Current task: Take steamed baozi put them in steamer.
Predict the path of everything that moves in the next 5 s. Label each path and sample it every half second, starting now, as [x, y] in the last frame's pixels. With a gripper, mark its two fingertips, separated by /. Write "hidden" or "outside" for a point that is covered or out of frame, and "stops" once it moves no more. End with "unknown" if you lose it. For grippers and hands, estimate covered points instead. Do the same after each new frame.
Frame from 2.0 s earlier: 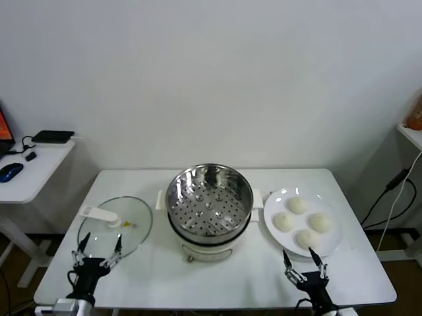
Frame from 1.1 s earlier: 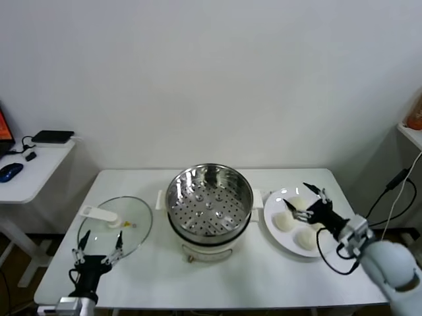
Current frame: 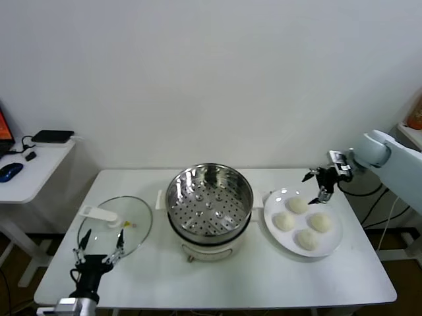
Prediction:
white baozi: [297, 205] [297, 205] [297, 205] [297, 205] [297, 205] [297, 205] [299, 200] [289, 177] [253, 148] [217, 157] [207, 174]
robot's left gripper: [89, 227]/[121, 227] [85, 227]/[117, 226] [81, 226]/[113, 226] [80, 229]/[112, 228] [81, 230]/[113, 229] [81, 231]/[113, 230] [80, 231]/[112, 230] [80, 232]/[112, 230] [78, 232]/[111, 230] [74, 231]/[107, 229] [72, 233]/[105, 231]
robot's right gripper: [306, 181]/[311, 202] [305, 176]/[313, 196] [299, 187]/[307, 206] [297, 193]/[304, 212] [296, 194]/[302, 213] [296, 196]/[301, 212] [297, 192]/[302, 208] [284, 165]/[292, 182] [239, 133]/[252, 150] [206, 154]/[224, 167] [197, 172]/[216, 179]

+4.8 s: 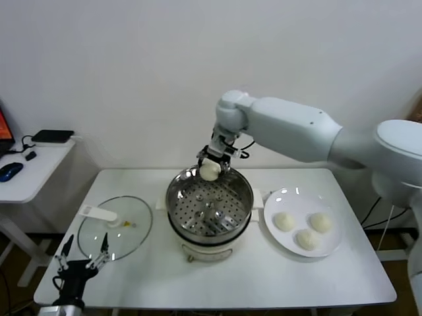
white baozi: [210, 171] [204, 179] [206, 183] stops
robot's left gripper: [72, 233]/[105, 230] [71, 233]/[105, 231] [72, 234]/[105, 232] [71, 234]/[104, 232] [72, 232]/[105, 230] [75, 229]/[108, 227] [80, 229]/[113, 227] [80, 231]/[112, 229] [80, 233]/[112, 231] stops
robot's right gripper: [200, 167]/[219, 177] [195, 176]/[214, 182] [197, 180]/[217, 185] [196, 181]/[218, 187] [204, 171]/[228, 179] [256, 158]/[273, 177] [290, 180]/[298, 202] [290, 196]/[294, 217] [286, 206]/[290, 226] [283, 209]/[287, 229] [282, 211]/[285, 230]

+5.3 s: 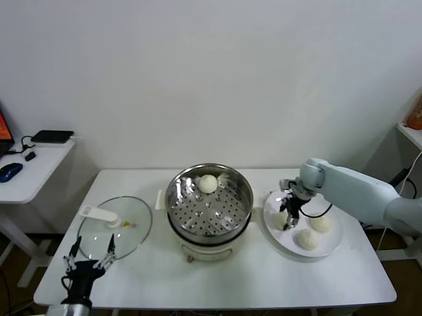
white baozi: [283, 221] [282, 209] [270, 178] [235, 163] [207, 180] [184, 196] [184, 204] stops
robot's left gripper: [79, 234]/[112, 232] [79, 234]/[112, 231] [84, 228]/[116, 226] [85, 226]/[117, 225] [80, 228]/[113, 227] [80, 229]/[112, 227] [80, 229]/[112, 227] [80, 230]/[112, 228] [81, 230]/[113, 228] [85, 229]/[118, 227] [86, 230]/[118, 230]
robot's right gripper: [282, 212]/[285, 228] [281, 201]/[285, 218] [270, 165]/[272, 183] [228, 151]/[230, 169] [189, 169]/[193, 188] [182, 188]/[185, 206] [182, 194]/[185, 212] [183, 192]/[187, 214] [200, 178]/[206, 200] [260, 172]/[269, 195] [305, 196]/[316, 219]

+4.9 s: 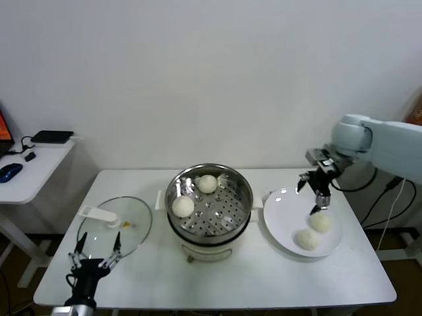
white baozi: [307, 239] [307, 239] [307, 239] [307, 239] [307, 239] [307, 238] [300, 219] [271, 186] [238, 187] [216, 206] [209, 222]
robot's right gripper: [300, 191]/[311, 213] [311, 213]/[323, 236] [309, 225]/[321, 248] [305, 227]/[316, 249] [304, 227]/[314, 249] [304, 230]/[312, 247] [297, 214]/[308, 230] [265, 177]/[283, 190] [227, 176]/[248, 181] [204, 206]/[226, 205] [199, 223]/[220, 220]

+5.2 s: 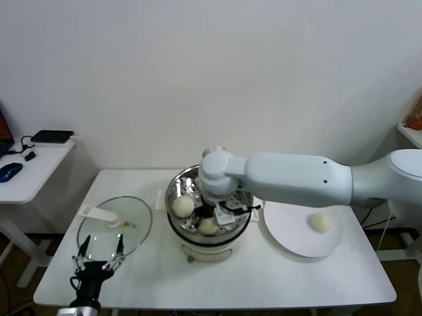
white baozi: [320, 223] [320, 223] [320, 223] [320, 223] [320, 223] [320, 223] [320, 223] [320, 223] [320, 223] [320, 221] [318, 214]
robot's left gripper: [88, 233]/[120, 232] [89, 234]/[121, 232] [90, 234]/[121, 233] [92, 231]/[124, 230] [94, 227]/[126, 227] stops
robot's right gripper: [198, 226]/[219, 222] [193, 226]/[220, 221] [198, 213]/[225, 210] [228, 177]/[254, 185] [293, 162]/[310, 183] [334, 184]/[344, 206] [332, 202]/[340, 223] [322, 206]/[328, 227] [319, 209]/[325, 230] [319, 212]/[325, 230] [318, 209]/[323, 225]

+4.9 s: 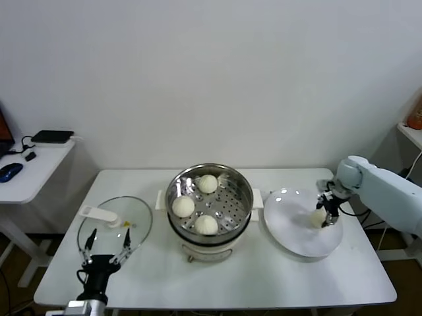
white baozi: [320, 218] [312, 198] [276, 170] [236, 169] [226, 187] [232, 196] [234, 198] [233, 200] [232, 201] stops
robot's left gripper: [95, 227]/[127, 226] [96, 227]/[128, 227] [100, 225]/[132, 225] [97, 226]/[130, 225] [96, 224]/[129, 224] [97, 224]/[129, 224] [96, 223]/[128, 223] [96, 224]/[128, 223] [95, 223]/[128, 223] [98, 221]/[131, 222] [104, 224]/[137, 226]
robot's right gripper: [318, 210]/[323, 227] [312, 194]/[316, 210] [280, 161]/[284, 178] [236, 158]/[240, 175] [225, 178]/[229, 195] [232, 187]/[236, 203] [234, 189]/[237, 206] [230, 184]/[235, 204] [229, 176]/[233, 198] [246, 155]/[249, 177] [265, 142]/[257, 165]

